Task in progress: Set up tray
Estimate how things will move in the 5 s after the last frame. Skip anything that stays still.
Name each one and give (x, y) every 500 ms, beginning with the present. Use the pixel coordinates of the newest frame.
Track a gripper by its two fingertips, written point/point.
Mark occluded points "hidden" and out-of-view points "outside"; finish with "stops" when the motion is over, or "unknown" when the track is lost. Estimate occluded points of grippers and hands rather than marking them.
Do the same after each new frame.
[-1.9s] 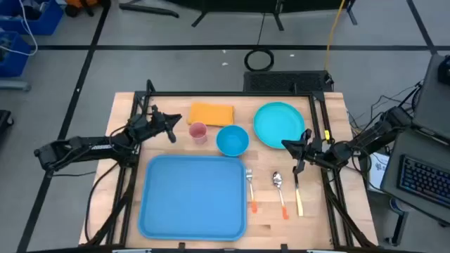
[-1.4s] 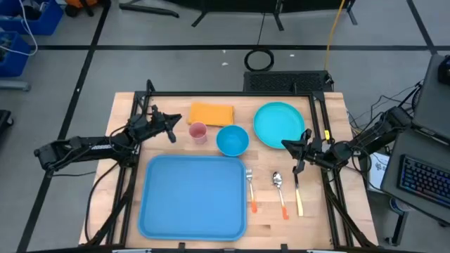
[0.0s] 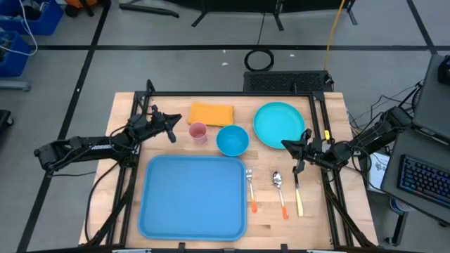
robot's left gripper: (181, 114)/(182, 116) (181, 114)/(182, 116) (181, 114)/(182, 116) (180, 113)/(181, 115) (183, 118)/(184, 120) (182, 116)/(183, 117) (185, 122)/(186, 123) stops
robot's right gripper: (281, 143)/(281, 143) (281, 143)/(281, 143) (284, 140)/(284, 140) (282, 142)/(282, 142) (273, 147)/(273, 147) (273, 151)/(273, 151) (275, 151)/(278, 144) (274, 148)/(277, 141) (274, 145)/(275, 141) (273, 141)/(273, 141) (269, 138)/(269, 138)

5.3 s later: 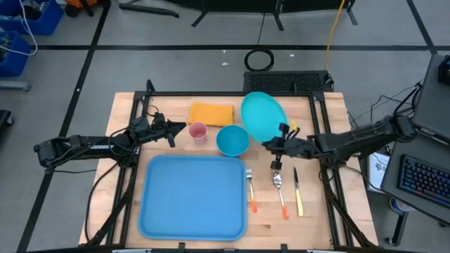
teal plate: (264, 117) (243, 137) (223, 163) (208, 183) (203, 196) (200, 197) (199, 203) stops
robot's right gripper: (261, 144)/(261, 144) (253, 168)/(253, 168) (236, 194)/(236, 194) (228, 209)/(228, 209) (225, 218)/(225, 218) (223, 216)/(223, 216) (223, 220)/(223, 220) (223, 221)/(223, 221) (223, 220)/(222, 219) (221, 217)/(219, 214) (231, 218)/(231, 218)

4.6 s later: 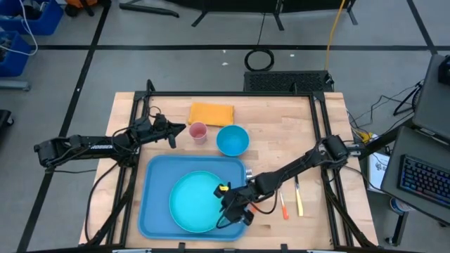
robot's right gripper: (223, 215)/(220, 212) (229, 215)/(229, 215) (227, 210)/(227, 210) (225, 213)/(225, 213) (224, 210)/(224, 210) (224, 203)/(224, 203) (225, 182)/(223, 175) (229, 164)/(228, 155) (231, 156)/(231, 147) (231, 152)/(231, 150) (230, 154)/(230, 154)

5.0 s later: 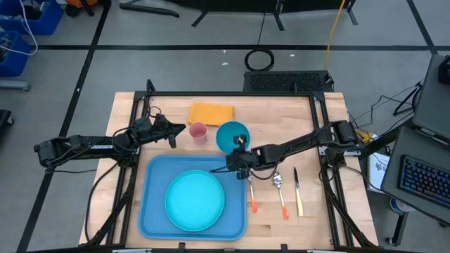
blue bowl: (233, 138) (222, 168) (214, 182) (209, 186) (204, 190) (198, 195) stops
robot's right gripper: (230, 154)/(230, 154) (222, 189)/(222, 189) (224, 202)/(224, 202) (225, 211)/(225, 211) (215, 208)/(215, 208) (211, 213)/(211, 213) (208, 210)/(208, 210) stops

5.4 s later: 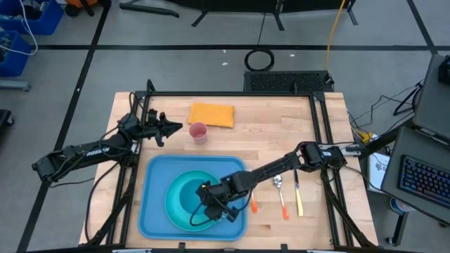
robot's right gripper: (209, 212)/(209, 211) (208, 211)/(207, 210) (209, 215)/(205, 212) (207, 215)/(203, 212) (200, 196)/(197, 192) (202, 168)/(200, 163) (204, 152)/(202, 147) (205, 142)/(204, 138) (205, 141)/(203, 137) (205, 139)/(203, 135) (205, 136)/(204, 133)

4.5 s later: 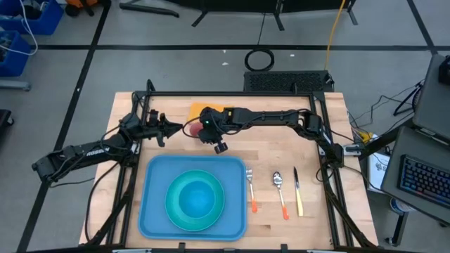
pink cup: (198, 132) (201, 130) (205, 128) (212, 130) (221, 143) (229, 154) (233, 162) (233, 168) stops
robot's right gripper: (205, 139)/(203, 135) (205, 136)/(204, 133) (207, 134)/(207, 134) (211, 135)/(211, 135) (223, 153)/(223, 153) (231, 165)/(231, 165) (237, 171)/(237, 171) (237, 178)/(237, 178) stops

